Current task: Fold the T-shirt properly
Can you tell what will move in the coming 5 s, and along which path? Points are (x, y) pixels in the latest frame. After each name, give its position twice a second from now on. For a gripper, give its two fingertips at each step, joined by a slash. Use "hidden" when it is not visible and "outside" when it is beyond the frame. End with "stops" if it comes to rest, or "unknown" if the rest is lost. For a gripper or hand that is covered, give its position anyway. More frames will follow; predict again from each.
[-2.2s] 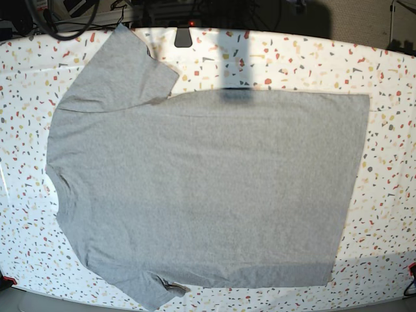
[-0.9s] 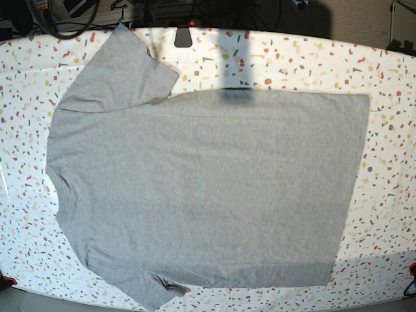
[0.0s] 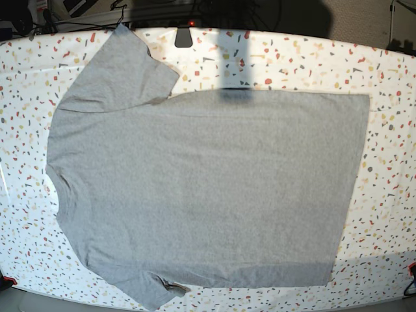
robot's left gripper: outside (310, 5)/(307, 3) (335, 59)/(326, 51) (367, 94)/(361, 85) (354, 108)/(351, 98) (350, 93)/(350, 92) (337, 93)/(336, 92) stops
robot's right gripper: outside outside (64, 54)/(56, 62) (58, 84)/(49, 92) (58, 74)/(48, 81) (53, 73)/(44, 81) (61, 56)/(50, 79) (75, 53)/(69, 74) (90, 68)/(86, 88) (97, 67)/(97, 76) (89, 77)/(89, 78)

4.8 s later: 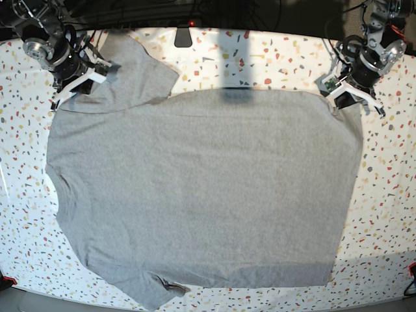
grey T-shirt: (198, 177) (194, 161) (192, 144) (190, 139) (185, 159) (184, 165) (185, 170) stops
robot's left gripper: (334, 92)/(334, 92) (348, 80)/(348, 79) (347, 54)/(347, 53) (346, 43)/(346, 42) (366, 101)/(365, 101) (364, 115)/(363, 114) (364, 132)/(363, 131) (348, 128)/(347, 127) (356, 133)/(345, 126) (354, 143)/(342, 136) (350, 122)/(338, 114)
robot's right gripper: (95, 74)/(95, 75) (81, 61)/(81, 62) (73, 32)/(73, 33) (74, 25)/(73, 25) (71, 89)/(70, 90) (88, 113)/(87, 114) (82, 132)/(81, 132) (78, 129)/(77, 130) (83, 126)/(72, 135) (73, 126)/(62, 137) (67, 80)/(58, 92)

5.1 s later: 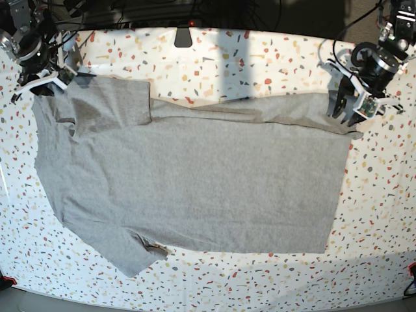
robot's right gripper: (66, 79)/(58, 91) (78, 63)/(72, 77) (78, 61)/(72, 75) (94, 70)/(90, 82) (80, 78)/(78, 86) (78, 101)/(78, 102) (113, 129)/(112, 129) (147, 144)/(146, 145) (150, 163)/(149, 163) (129, 168)/(129, 169) (142, 174)/(124, 182)

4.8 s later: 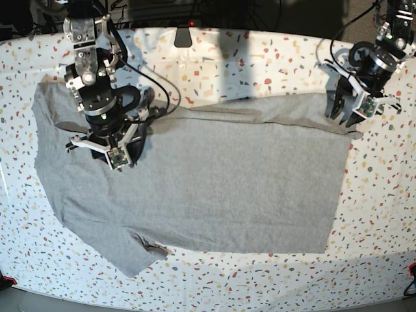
grey T-shirt: (185, 173) (185, 173) (185, 173) (186, 173) (186, 174) (186, 174) (185, 173) (184, 171) (187, 150) (188, 130) (186, 125)
robot's left gripper: (346, 122)/(333, 115) (349, 119)/(337, 110) (340, 91)/(332, 78) (351, 107)/(345, 95) (356, 99)/(355, 98) (354, 99)/(354, 99) (354, 99)/(353, 98) (351, 98)/(350, 97) (377, 81)/(376, 81) (394, 66)/(382, 54) (395, 74)/(381, 63)
robot's right gripper: (139, 167)/(130, 172) (127, 173)/(109, 183) (114, 122)/(98, 135) (105, 116)/(90, 129) (107, 79)/(94, 94) (88, 58)/(77, 72) (77, 85)/(66, 97) (61, 91)/(60, 92) (51, 65)/(51, 66) (50, 45)/(43, 52) (63, 65)/(52, 75)

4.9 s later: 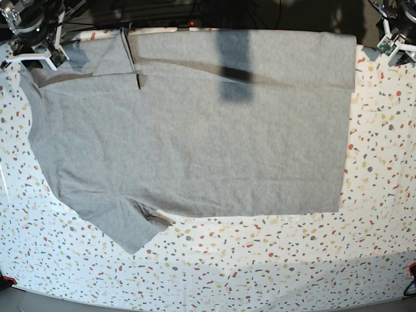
robot's left gripper: (396, 65)/(384, 53) (393, 139)/(378, 132) (362, 187)/(350, 184) (349, 197)/(338, 199) (328, 194)/(323, 194) (326, 193)/(326, 193) (325, 192)/(325, 192) (326, 186)/(325, 186) stops
robot's right gripper: (59, 57)/(48, 68) (83, 110)/(69, 118) (77, 185)/(65, 188) (105, 195)/(94, 200) (106, 202)/(95, 207) (101, 226)/(90, 231) (96, 231)/(82, 233) (64, 201)/(51, 203) (74, 189)/(61, 191) (66, 188)/(52, 190) (63, 183)/(62, 183)

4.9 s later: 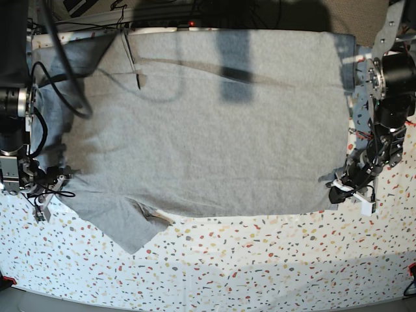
grey T-shirt: (187, 125) (186, 125) (179, 131) stops
robot's left gripper: (326, 188)/(325, 188) (326, 190)/(326, 190) (331, 226)/(330, 226) (330, 201)/(329, 201) (329, 211)/(328, 211) (328, 211)/(327, 211) (326, 211)/(325, 211) (326, 213)/(325, 213) (324, 217)/(323, 217) stops
robot's right gripper: (66, 183)/(57, 184) (60, 189)/(59, 189) (43, 194)/(42, 194) (12, 185)/(11, 185) (27, 171)/(27, 171) (46, 199)/(33, 200) (51, 208)/(38, 209) (38, 174)/(25, 174) (38, 187)/(25, 188) (53, 178)/(40, 180) (49, 176)/(36, 178)

